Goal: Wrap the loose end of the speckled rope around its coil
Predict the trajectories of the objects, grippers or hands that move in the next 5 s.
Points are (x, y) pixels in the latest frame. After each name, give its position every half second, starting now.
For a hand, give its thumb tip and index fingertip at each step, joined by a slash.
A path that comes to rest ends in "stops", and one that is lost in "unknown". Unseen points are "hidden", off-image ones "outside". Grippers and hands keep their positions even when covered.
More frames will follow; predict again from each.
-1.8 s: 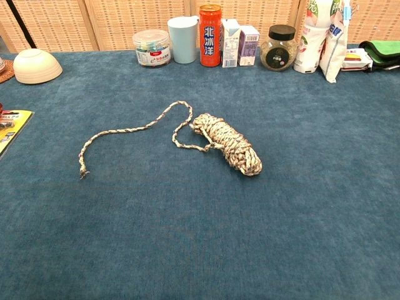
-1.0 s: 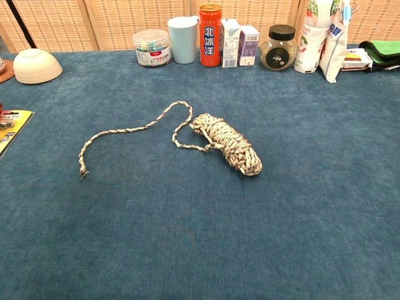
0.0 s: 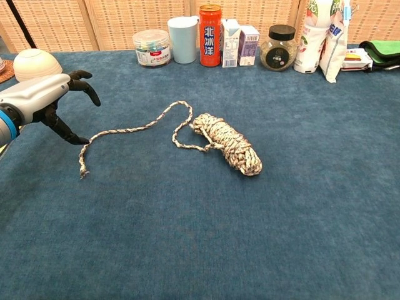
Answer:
speckled rope coil with loose end: (212, 139) (212, 139) (212, 139) (212, 139) (212, 139) (212, 139) (211, 138) (210, 136) (207, 131) (205, 127) (205, 127)
left robot hand: (88, 142)/(99, 104) (98, 138)/(106, 113) (103, 137)/(109, 120) (102, 136)/(107, 125) (102, 135)/(106, 128) (102, 134)/(105, 130) (98, 122)/(102, 119) (94, 102)/(98, 100) (88, 59)/(93, 57) (83, 30)/(88, 27) (84, 27)/(88, 25)
right robot hand: outside outside outside outside outside outside outside outside outside (323, 160)/(278, 85) (260, 169)/(224, 96)

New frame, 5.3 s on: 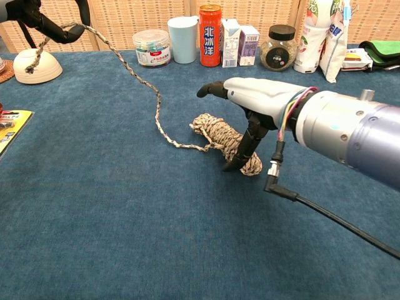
speckled rope coil with loose end: (205, 127) (204, 127) (206, 125) (208, 125) (208, 125) (208, 126) (214, 127) (224, 133) (211, 136) (195, 119) (189, 78)
left robot hand: (82, 27)/(87, 25) (80, 28)/(84, 26) (78, 24)/(82, 22) (81, 23)/(85, 20) (76, 19)/(80, 17) (76, 16)/(80, 13) outside outside outside outside (113, 4)/(118, 3)
right robot hand: (223, 169)/(198, 95) (216, 166)/(198, 95) (242, 153)/(227, 87) (254, 150)/(238, 93) (246, 154)/(236, 121) (241, 146)/(237, 124) (243, 144)/(237, 122) (242, 149)/(235, 126) (231, 153)/(222, 128) (216, 137)/(209, 109) (210, 95)/(210, 65)

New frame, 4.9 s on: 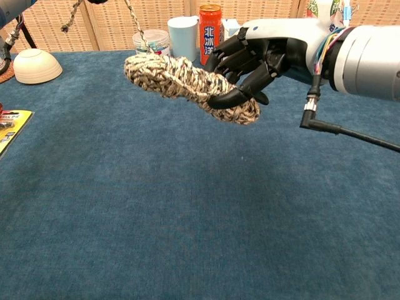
speckled rope coil with loose end: (188, 84) (197, 52) (214, 52) (215, 66) (222, 82) (231, 92) (229, 97) (217, 107) (202, 117) (185, 94) (187, 63)
left robot hand: (112, 0)/(118, 0) (114, 19)/(118, 17) (130, 41)/(134, 39) (152, 29)/(157, 27) (170, 13)/(175, 9) outside outside outside outside (152, 6)/(156, 3) (146, 41)/(150, 37)
right robot hand: (209, 103)/(208, 71) (213, 64)/(221, 41) (234, 60)/(246, 38) (234, 79)/(244, 58) (236, 98)/(243, 76) (239, 109)/(244, 87) (238, 115)/(240, 92) (230, 124)/(227, 100) (219, 137)/(214, 109) (203, 117)/(204, 85) (200, 84)/(209, 52)

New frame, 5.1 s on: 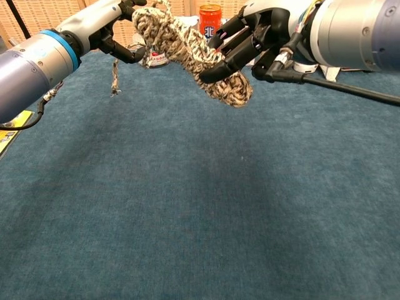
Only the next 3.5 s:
speckled rope coil with loose end: (189, 57) (198, 54) (195, 56) (201, 51) (216, 33) (223, 34) (227, 49) (232, 59)
left robot hand: (144, 49)/(149, 46) (145, 49)/(149, 46) (151, 39)/(155, 36) (156, 37)/(160, 34) (163, 63)/(168, 59) (165, 76)/(170, 73) (171, 67)/(177, 65) (178, 56)/(184, 53)
right robot hand: (200, 77)/(211, 46) (208, 73)/(221, 47) (207, 77)/(215, 47) (211, 69)/(220, 40) (218, 38)/(232, 20) (231, 34)/(245, 18) (237, 56)/(252, 36) (241, 68)/(254, 47)

